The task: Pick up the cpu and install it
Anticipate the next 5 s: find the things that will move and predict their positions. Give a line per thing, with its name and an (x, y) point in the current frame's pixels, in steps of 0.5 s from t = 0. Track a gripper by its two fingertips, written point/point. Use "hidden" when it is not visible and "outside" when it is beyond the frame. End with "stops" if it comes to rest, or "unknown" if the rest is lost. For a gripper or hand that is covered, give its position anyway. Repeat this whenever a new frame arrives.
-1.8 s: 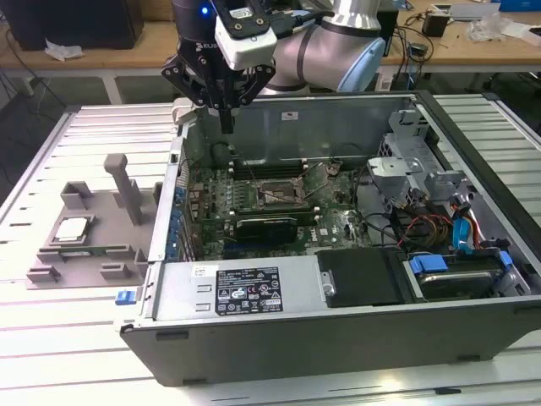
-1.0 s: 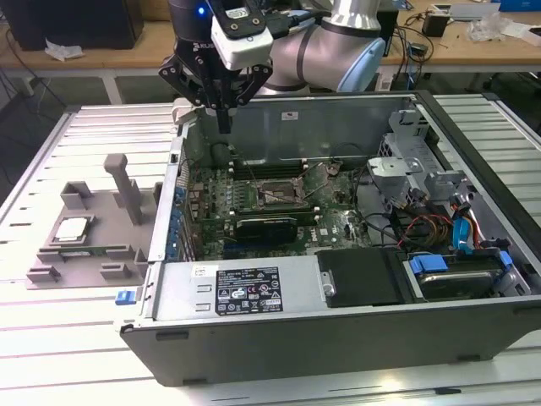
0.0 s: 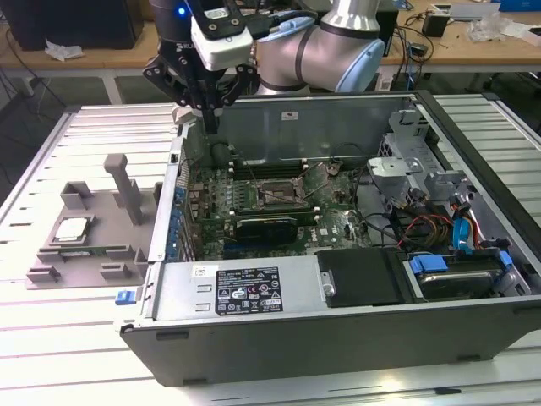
gripper: (214, 135)/(213, 135) (202, 136)/(201, 136) (189, 136)/(189, 136) (180, 137)/(180, 137) (173, 137)/(172, 137) (167, 137)/(166, 137) (161, 138)/(161, 138) (156, 138)/(156, 138) (149, 138)/(148, 138) (142, 138)/(141, 138) (132, 139)/(132, 139)

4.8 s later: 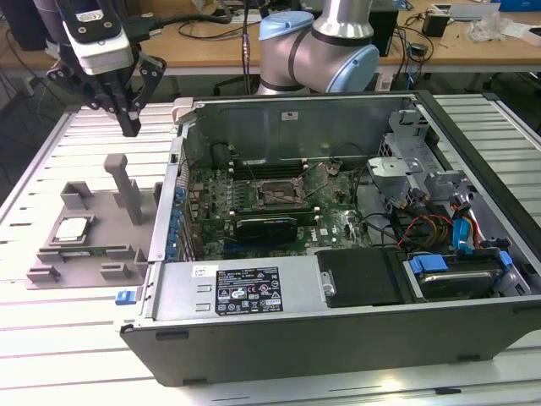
gripper: (136, 139)/(136, 139) (127, 139)/(127, 139) (120, 140)/(120, 140) (109, 142)/(109, 142) (95, 147)/(95, 147) (87, 150)/(86, 150) (80, 152)/(79, 152) (74, 155)/(73, 155) (70, 159)/(70, 159) (70, 165)/(70, 165) (70, 169)/(69, 169)

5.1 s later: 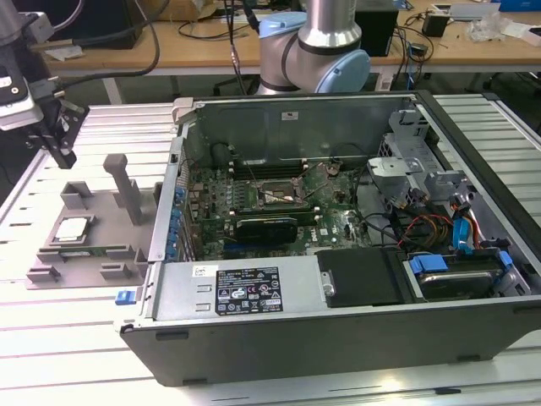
gripper: (70, 170)/(69, 170) (70, 174)/(70, 174) (68, 178)/(68, 178) (68, 178)/(67, 178) (68, 178)/(67, 178) (67, 178)/(67, 178) (66, 179)/(66, 179) (64, 183)/(64, 183) (63, 187)/(62, 187) (61, 192)/(60, 192) (60, 201)/(60, 201)

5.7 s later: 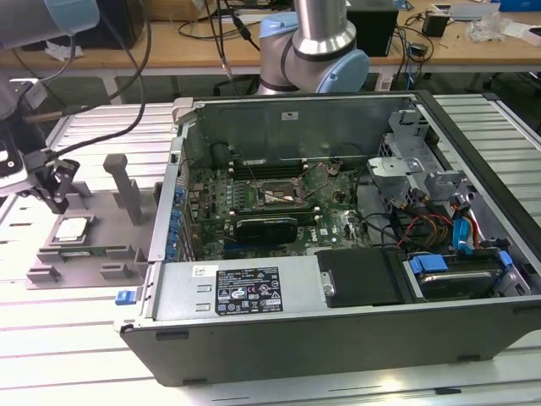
gripper: (63, 213)/(62, 213) (65, 219)/(65, 219) (66, 224)/(66, 224) (65, 228)/(64, 228) (69, 230)/(68, 230) (69, 230)/(69, 230) (69, 230)/(69, 230) (76, 230)/(62, 231) (84, 229)/(52, 230) (89, 231)/(53, 232) (91, 232)/(55, 233)

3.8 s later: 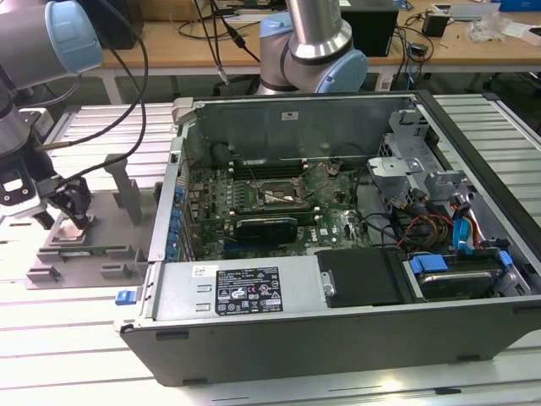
gripper: (81, 229)/(56, 230) (88, 229)/(51, 230) stops

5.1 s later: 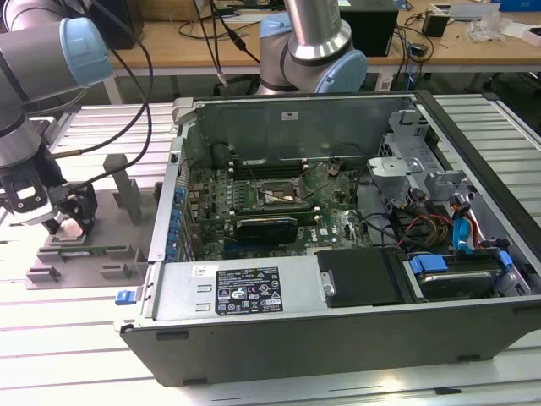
silver square CPU: (72, 228) (71, 228) (71, 228) (69, 226) (66, 222) (61, 215) (57, 209) (53, 203) (49, 197) (46, 193) (44, 190)
gripper: (89, 233)/(58, 234) (89, 233)/(58, 234) (87, 233)/(61, 234) (87, 233)/(61, 234) (83, 228)/(57, 229) (79, 221)/(52, 222) (75, 214)/(47, 215) (71, 208)/(42, 209) (68, 203)/(39, 204) (64, 199)/(35, 200) (61, 193)/(31, 194)

